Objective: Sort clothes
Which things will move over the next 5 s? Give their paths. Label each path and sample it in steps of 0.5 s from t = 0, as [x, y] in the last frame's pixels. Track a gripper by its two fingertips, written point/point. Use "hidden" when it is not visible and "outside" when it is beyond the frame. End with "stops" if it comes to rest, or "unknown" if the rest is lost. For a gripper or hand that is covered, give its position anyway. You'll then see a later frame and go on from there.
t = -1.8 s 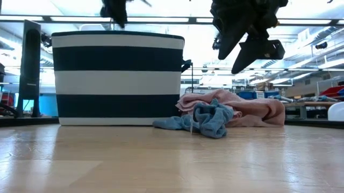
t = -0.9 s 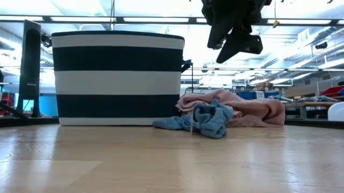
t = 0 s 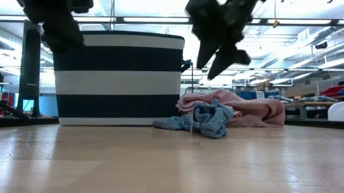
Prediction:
blue sock with tag: [212, 119] [213, 119] [214, 120] [220, 101] [226, 82] [200, 44] [166, 10] [157, 27] hidden hidden hidden
robot's left gripper: [86, 51]/[83, 41] [83, 65]/[80, 58] [95, 66]/[93, 59] [109, 50]/[109, 38] [115, 43]/[115, 31] [118, 39]/[117, 26] [119, 37]/[118, 24] [119, 38]/[118, 27] [124, 39]/[122, 29] [126, 41]/[125, 32] [130, 33]/[128, 23]
robot's right gripper: [201, 69]/[210, 78] [186, 108]/[197, 113] [204, 129]/[211, 131] [224, 86]/[225, 86] [218, 35]/[218, 35] outside outside outside [158, 32]/[160, 33] [161, 30]/[167, 37] [195, 14]/[201, 20]

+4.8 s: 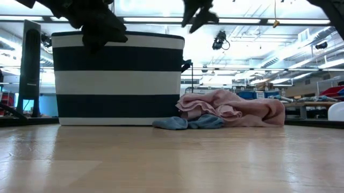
blue sock: [188, 123] [188, 123] [188, 123] [188, 123] [188, 123] [188, 123] [211, 118] [234, 63] [206, 12] hidden hidden
robot's left gripper: [127, 39]/[126, 30] [131, 31]/[130, 21] [132, 26]/[131, 15] [121, 12]/outside [117, 5]/outside [116, 5]/outside [116, 6]/outside [116, 7]/outside stops
robot's right gripper: [183, 27]/[190, 33] [218, 2]/[224, 8] [232, 29]/[241, 37] [192, 76]/[204, 83] [177, 115]/[199, 122] [188, 127]/[198, 130] [215, 109]/[215, 109] [238, 52]/[238, 52] [214, 2]/[214, 2] [165, 1]/[165, 1] [156, 28]/[160, 31]

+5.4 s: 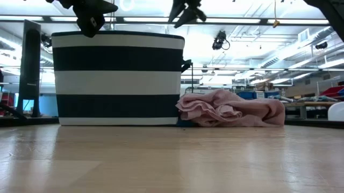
large pale pink cloth: [231, 110] [231, 110] [231, 110] [231, 110] [231, 110] [231, 110] [232, 109] [241, 95] [249, 80] [233, 76] [211, 74]
robot's left gripper: [117, 8]/outside [117, 8]/outside [117, 8]/outside [117, 8]/outside [117, 7]/outside [117, 7]/outside [117, 6]/outside [118, 4]/outside outside outside outside
robot's right gripper: [169, 22]/[175, 27] [201, 25]/[208, 28] [214, 37]/[225, 41] [256, 57]/[260, 59] [238, 68]/[239, 73] [223, 100]/[221, 100] [227, 125]/[227, 126] [235, 87]/[235, 87] [262, 41]/[262, 41] outside outside

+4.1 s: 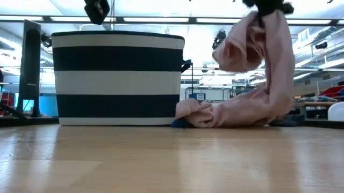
large pale pink cloth: [251, 77] [229, 75] [207, 74] [190, 76] [194, 81] [196, 83] [196, 83] [196, 83] [196, 83] [195, 83] [193, 84]
robot's left gripper: outside outside outside outside outside outside [118, 1]/outside stops
robot's right gripper: [263, 31]/[263, 31] outside outside [145, 30]/[146, 30] [147, 46]/[151, 51] [151, 26]/[161, 40] [193, 9]/[201, 21] [235, 17]/[242, 26] [231, 60]/[237, 72] [210, 85]/[215, 91] [199, 106]/[204, 109]

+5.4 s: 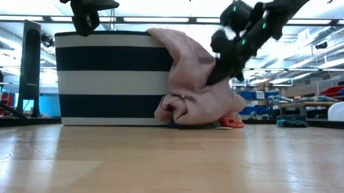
large pale pink cloth: [195, 81] [176, 51] [157, 22] [132, 26] [126, 36] [130, 36] stops
bright pink sock with tag: [227, 121] [245, 121] [263, 122] [266, 122] stops
gray and teal sock: [192, 123] [216, 124] [239, 125] [243, 125] stops
robot's right gripper: [207, 87]/[208, 87] [203, 12]/[203, 12] outside [133, 0]/[133, 0] [157, 53]/[158, 54] [157, 36]/[163, 46] [183, 10]/[189, 22] [210, 16]/[216, 24] [242, 55]/[251, 62] [257, 101]/[269, 103] [261, 119]/[271, 122]

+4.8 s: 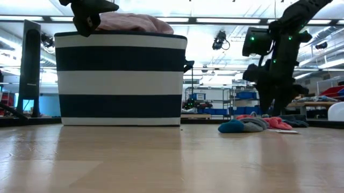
bright pink sock with tag: [266, 122] [266, 123] [237, 80] [216, 39] [205, 11] [186, 7] [167, 13] hidden hidden hidden hidden
robot's left gripper: [117, 7]/outside [118, 6]/outside [118, 6]/outside [119, 8]/outside [119, 9]/outside [119, 9]/outside [119, 9]/outside [118, 11]/outside stops
robot's right gripper: [264, 113]/[275, 116] [268, 132]/[273, 133] [240, 89]/[240, 90] [219, 34]/[219, 34] [211, 12]/[211, 12] [190, 2]/[190, 2] [165, 36]/[165, 36] [155, 57]/[155, 58] [163, 38]/[168, 46] [182, 24]/[187, 34] [238, 39]/[247, 42]

